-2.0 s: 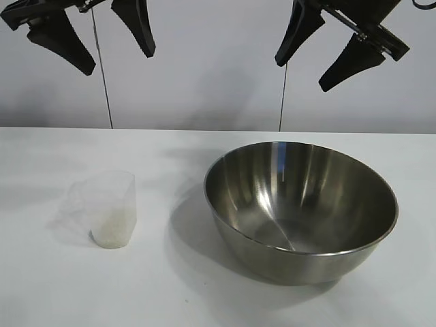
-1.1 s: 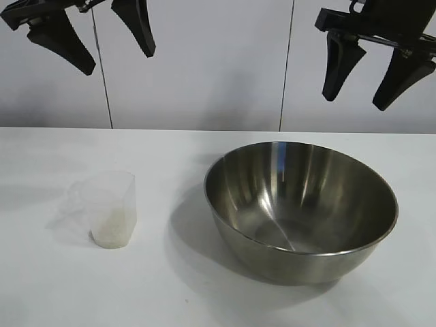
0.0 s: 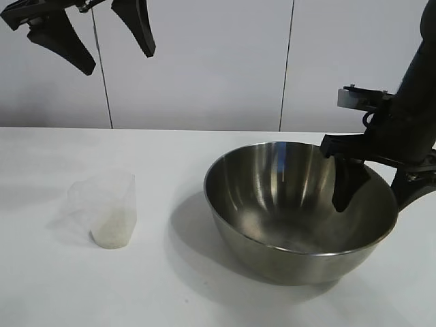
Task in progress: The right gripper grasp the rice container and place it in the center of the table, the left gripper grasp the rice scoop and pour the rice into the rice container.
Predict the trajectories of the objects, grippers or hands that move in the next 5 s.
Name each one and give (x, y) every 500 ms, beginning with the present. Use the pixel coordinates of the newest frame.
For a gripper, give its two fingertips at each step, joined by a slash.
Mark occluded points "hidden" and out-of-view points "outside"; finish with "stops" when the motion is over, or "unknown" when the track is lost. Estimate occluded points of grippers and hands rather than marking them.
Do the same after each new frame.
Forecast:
stainless steel bowl: (300, 212) (282, 210) (264, 209) (248, 201) (241, 209) (234, 216) stops
robot's left gripper: (98, 70)/(136, 58) (98, 70)/(136, 58) (98, 70)/(136, 58) (98, 70)/(136, 58) (98, 70)/(136, 58) (98, 70)/(136, 58) (98, 70)/(136, 58) (98, 70)/(136, 58) (101, 67)/(138, 54) (109, 53)/(145, 40) (104, 39)/(140, 27)
robot's right gripper: (351, 211)/(383, 215) (362, 212)/(363, 212) (340, 208)/(341, 208) (323, 198)/(324, 198) (307, 203)/(307, 204) (299, 202)/(320, 210) (346, 146)/(371, 154) (368, 93)/(392, 101) stops

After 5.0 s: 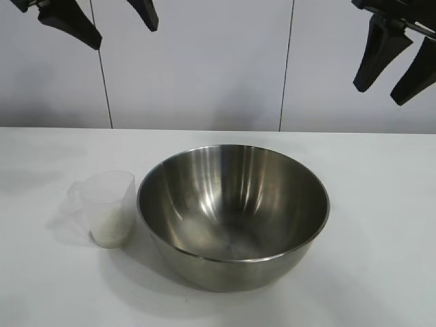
clear plastic measuring cup: (108, 208) (108, 208) (108, 208) (108, 208) (108, 208) (109, 207) (119, 204) (122, 204) (124, 205) (120, 191) (130, 155)
robot's left gripper: (106, 44)/(141, 31) outside (8, 94)/(44, 89) (20, 166)/(55, 168) (31, 241)/(65, 249) (40, 237)/(74, 245) (62, 222)/(94, 230) (60, 211)/(91, 219) (71, 198)/(102, 206) (83, 195)/(89, 196) (77, 141)/(77, 141)

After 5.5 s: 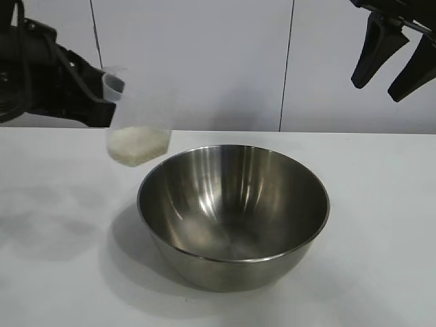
clear plastic measuring cup: (140, 117) (179, 142) (189, 111) (204, 128) (214, 142) hidden hidden (176, 49) (135, 55) (92, 61) (69, 115)
robot's left gripper: (116, 97)/(117, 97) (166, 117)/(167, 118) (185, 75)/(185, 75) (233, 123)/(233, 124) (238, 103)/(238, 104) (243, 129)/(243, 129) (203, 100)/(203, 100) (147, 10)/(148, 11) (68, 53)/(68, 53) (56, 63)/(56, 63) (43, 106)/(44, 106)
robot's right gripper: (363, 88)/(387, 97) (363, 88)/(387, 96) (356, 83)/(380, 92) (355, 81)/(378, 91) (354, 81)/(378, 91) stops

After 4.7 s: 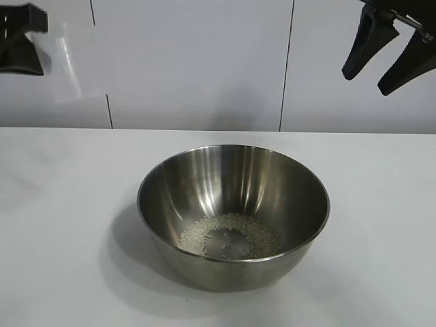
clear plastic measuring cup: (77, 63) (76, 140) (90, 190) (95, 193) (94, 191) (91, 197) (92, 187) (85, 150) (72, 166) (65, 180) (59, 195)
robot's left gripper: (46, 74)/(47, 74) (53, 135)/(54, 135) (79, 173)/(80, 173) (90, 186)/(91, 186) (87, 176)/(87, 177) (86, 186)/(86, 187) (91, 184)/(91, 185) (77, 151)/(77, 151) (68, 162)/(68, 162) (61, 170)/(61, 170) (54, 183)/(54, 184)

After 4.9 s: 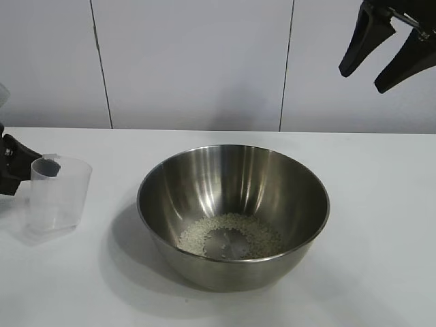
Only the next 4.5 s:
clear plastic measuring cup: (59, 193) (57, 205) (57, 207) (62, 208) stops
robot's left gripper: (55, 182)/(55, 182) (55, 198)/(55, 198) (60, 191)/(63, 196) (52, 197)/(57, 203) (43, 189)/(49, 195) (14, 207)/(25, 213) (13, 120)/(28, 112) (61, 55)/(67, 38) (66, 40)/(79, 28) (131, 85)/(152, 78)

